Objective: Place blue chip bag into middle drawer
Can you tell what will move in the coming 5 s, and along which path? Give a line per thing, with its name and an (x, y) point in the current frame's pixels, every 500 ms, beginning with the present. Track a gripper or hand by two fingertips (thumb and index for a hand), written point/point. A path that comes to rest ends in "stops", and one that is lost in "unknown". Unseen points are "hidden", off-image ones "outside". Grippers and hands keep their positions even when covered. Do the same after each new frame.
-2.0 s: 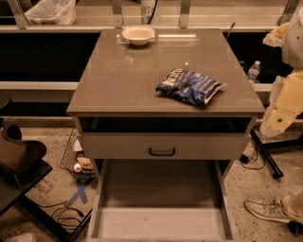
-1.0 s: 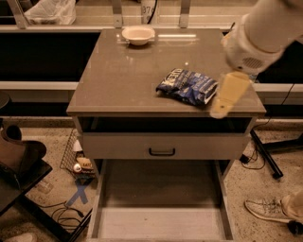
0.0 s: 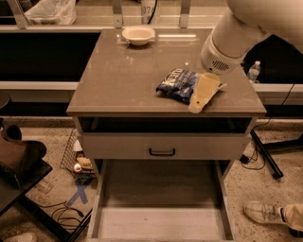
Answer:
blue chip bag: (190, 87) (190, 87) (190, 87) (189, 88) (188, 87) (191, 86) (199, 86) (222, 93) (244, 99) (259, 122) (257, 132)
robot gripper with yellow fingers: (193, 112)/(203, 55) (181, 108)/(189, 59) (177, 105)/(183, 64) (176, 102)/(181, 70) (177, 97)/(181, 78) (181, 93)/(183, 82) (188, 90)/(190, 79) (207, 94)/(211, 82) (226, 98)/(232, 84) (243, 120)/(251, 101) (240, 130)/(250, 112)

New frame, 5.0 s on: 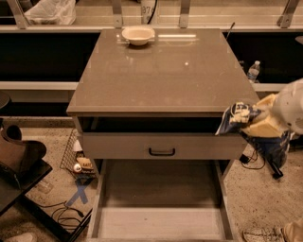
blue chip bag: (257, 132) (244, 169) (232, 205) (225, 211) (219, 211) (198, 210) (178, 208) (169, 203) (167, 201) (166, 201) (160, 204)
robot gripper with yellow fingers: (240, 130)/(250, 112) (233, 167)/(241, 151) (225, 206)/(231, 188) (218, 216)/(223, 197) (213, 216)/(217, 197) (192, 214)/(195, 197) (173, 213)/(174, 198) (166, 208)/(166, 193) (164, 205)/(164, 190) (163, 204)/(164, 190) (162, 216)/(166, 180)
human hand: outside outside outside outside outside (257, 94)/(254, 88) (241, 68)/(238, 57) (251, 79)/(247, 74) (275, 109)/(270, 104) outside outside

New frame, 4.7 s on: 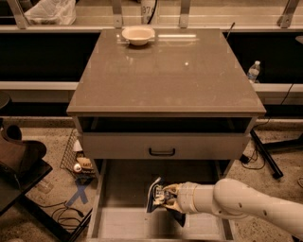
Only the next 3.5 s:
blue chip bag: (166, 200) (157, 206) (153, 208) stops
robot gripper with yellow fingers: (163, 204)/(163, 190) (162, 222)/(168, 174) (161, 228)/(169, 169) (168, 222)/(177, 160) (180, 207)/(193, 137) (193, 188)/(214, 107) (201, 175)/(223, 91) (212, 162)/(232, 77)

